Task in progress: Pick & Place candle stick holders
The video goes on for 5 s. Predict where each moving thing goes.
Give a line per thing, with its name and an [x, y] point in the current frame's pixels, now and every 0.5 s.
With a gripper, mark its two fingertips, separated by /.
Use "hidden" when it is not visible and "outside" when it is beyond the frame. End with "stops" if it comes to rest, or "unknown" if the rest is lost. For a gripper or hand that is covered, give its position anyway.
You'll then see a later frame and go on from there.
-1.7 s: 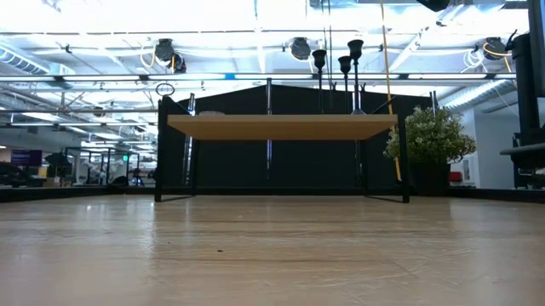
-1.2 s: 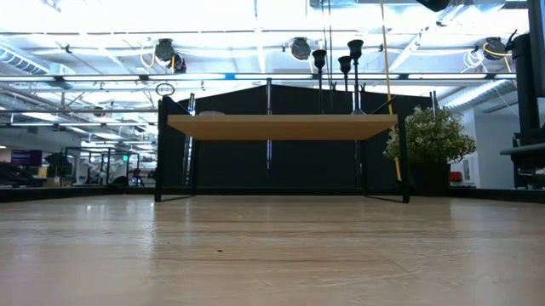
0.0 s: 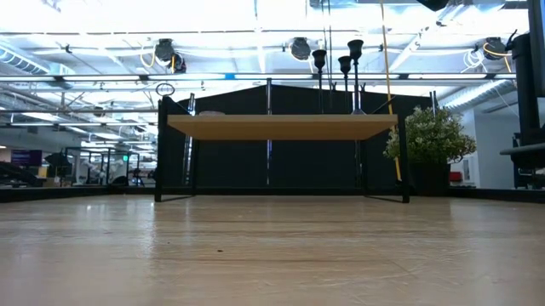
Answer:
robot's left gripper: outside outside outside outside outside outside outside outside outside outside [70, 116]/[101, 105]

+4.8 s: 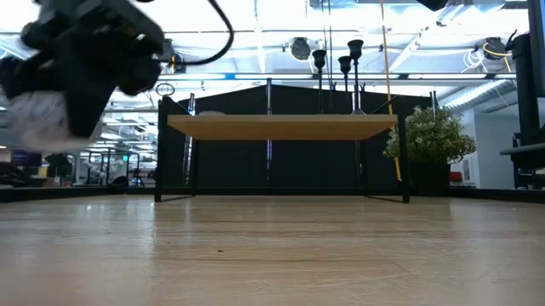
white speckled candle holder: [51, 121] [152, 48] [199, 70] [211, 97] [206, 105] [201, 111] stops
robot's left gripper: [28, 157]/[68, 147] [136, 74]/[164, 61] [196, 90]/[219, 82] [201, 109]/[220, 106] [190, 119]/[208, 120] [187, 121]/[206, 122] [184, 117]/[208, 116] [177, 76]/[205, 65] [170, 21]/[195, 4] [164, 22]/outside [135, 32]/outside
robot's right gripper: outside outside outside outside outside outside outside outside [487, 1]/[487, 1] outside outside

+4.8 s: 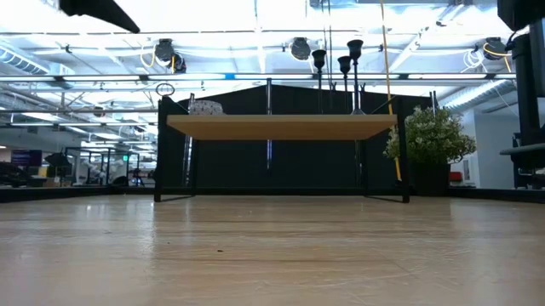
robot's left gripper: [142, 34]/outside [133, 31]/outside [132, 31]/outside [131, 32]/outside stops

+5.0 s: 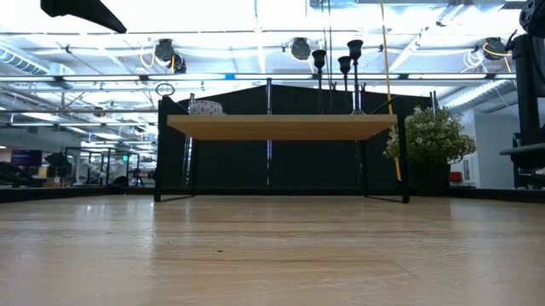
robot's left gripper: [128, 33]/outside [127, 34]/outside [127, 34]/outside [127, 33]/outside [128, 33]/outside [128, 33]/outside [129, 34]/outside [132, 39]/outside stops

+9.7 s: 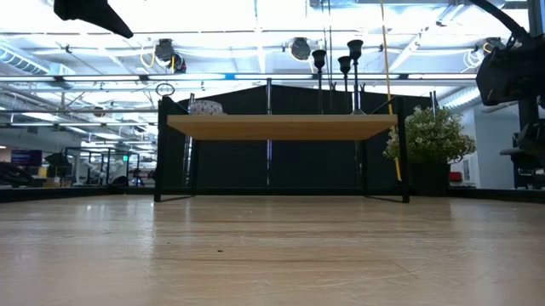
white speckled candle holder: hidden hidden hidden hidden [543, 187] [509, 128] [405, 54] [309, 54] [269, 80] [263, 98] [266, 101]
robot's right gripper: outside outside outside outside outside [528, 160]/[508, 186] [382, 58]/[381, 89] [279, 58]/[292, 75] [248, 82]/[268, 93] [247, 103]/[268, 111] [251, 106]/[272, 114]

